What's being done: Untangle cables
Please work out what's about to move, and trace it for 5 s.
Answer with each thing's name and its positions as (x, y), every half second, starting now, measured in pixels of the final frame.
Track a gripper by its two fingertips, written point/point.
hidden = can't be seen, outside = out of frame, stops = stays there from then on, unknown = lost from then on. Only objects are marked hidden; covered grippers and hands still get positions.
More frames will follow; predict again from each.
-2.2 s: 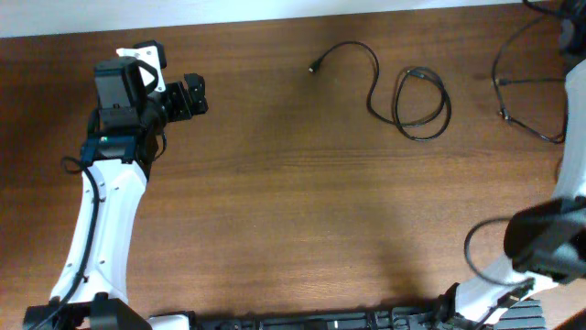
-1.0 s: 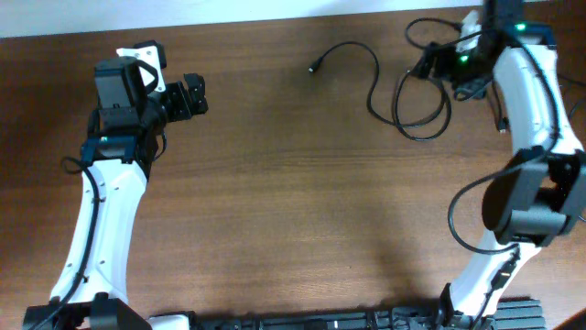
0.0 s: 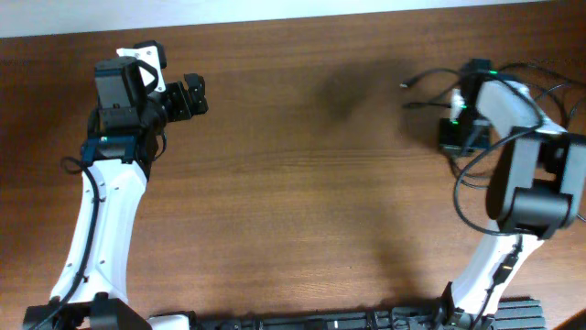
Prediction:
black coiled cable: (470, 135) (498, 147) stops
robot's left gripper: (157, 90)/(202, 81) (157, 90)/(202, 81) (157, 90)/(202, 81) (157, 90)/(202, 82) (157, 90)/(202, 82) (157, 90)/(202, 81) (157, 90)/(202, 81) (157, 90)/(202, 81) (157, 90)/(202, 81) (117, 105)/(175, 100) (134, 182)/(191, 181)
robot's right gripper: (450, 156)/(450, 156) (428, 108)/(475, 110) (391, 98)/(443, 85) (407, 129)/(465, 107) (405, 183)/(454, 169) (424, 178)/(476, 174) stops

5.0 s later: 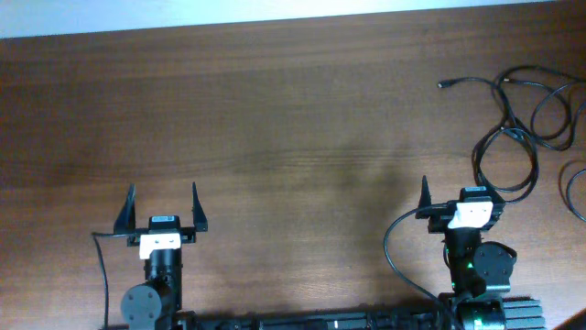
robot's left gripper: (134, 182)/(191, 181) (146, 196)/(198, 195) stops

